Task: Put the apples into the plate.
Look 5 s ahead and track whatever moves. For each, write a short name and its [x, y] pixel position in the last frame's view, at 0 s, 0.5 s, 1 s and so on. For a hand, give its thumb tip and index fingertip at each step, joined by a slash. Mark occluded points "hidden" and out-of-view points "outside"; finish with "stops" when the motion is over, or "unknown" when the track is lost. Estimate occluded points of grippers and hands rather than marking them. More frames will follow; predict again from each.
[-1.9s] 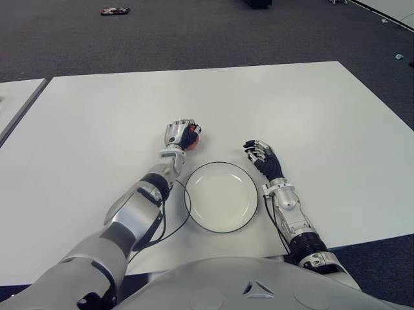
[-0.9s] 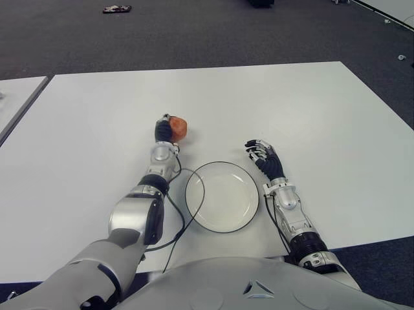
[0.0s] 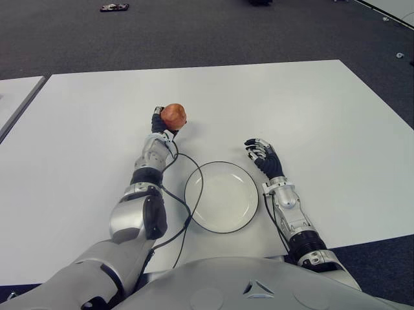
red apple: [173, 117] [173, 116] [177, 103] [195, 107] [209, 121] [216, 128] [214, 128] [205, 132] [198, 138] [201, 145] [206, 152]
left robot hand: [160, 107]/[166, 108] [159, 107]/[166, 108] [162, 91]/[170, 92] [183, 90]/[195, 92] [201, 100]/[221, 104] [211, 105]/[231, 110] [210, 108]/[225, 113] [205, 114]/[214, 118] [204, 124]/[207, 124] [209, 132]/[210, 131] [214, 138]/[216, 138]

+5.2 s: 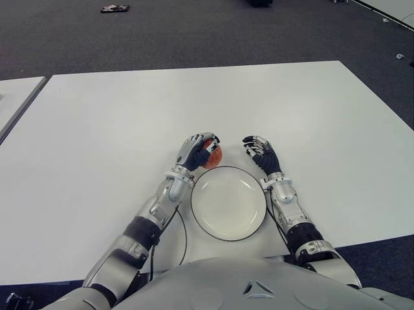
red apple: [208, 154] [208, 154] [205, 152] [208, 145] [213, 149] [219, 159] [225, 169] [224, 171] [222, 172] [221, 167] [223, 171]
left robot hand: [216, 141]/[219, 141] [216, 141]/[219, 141] [213, 138]/[215, 138] [217, 131]/[220, 130] [223, 136]/[227, 134] [230, 148]/[234, 145] [237, 160]/[241, 156] [238, 166]/[241, 160] [236, 170]/[239, 161] [235, 163]/[237, 157] [237, 169]/[241, 160]

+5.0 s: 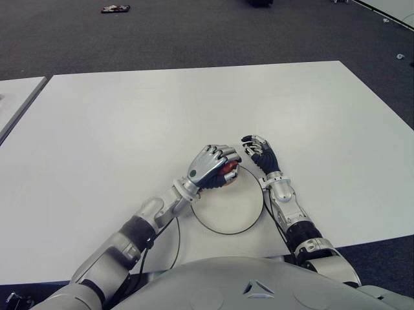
red apple: [223, 171] [228, 183] [230, 189] [225, 196] [221, 192] [216, 191] [212, 194] [211, 199] [209, 205] stops
left robot hand: [237, 169]/[241, 160] [242, 180]/[245, 172] [244, 188]/[248, 179] [240, 197]/[245, 188] [240, 198]/[241, 185] [236, 208]/[244, 172] [233, 212]/[247, 164] [234, 208]/[249, 164] [235, 205]/[251, 164] [224, 175]/[229, 129] [212, 146]/[207, 94]

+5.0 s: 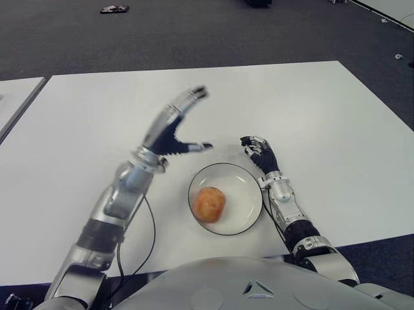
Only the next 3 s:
left robot hand: [212, 146]/[207, 94] [186, 119]/[161, 71] [148, 92]/[95, 58] [146, 116]/[101, 94] [158, 135]/[120, 116] [178, 150]/[146, 128] [181, 151]/[150, 128]

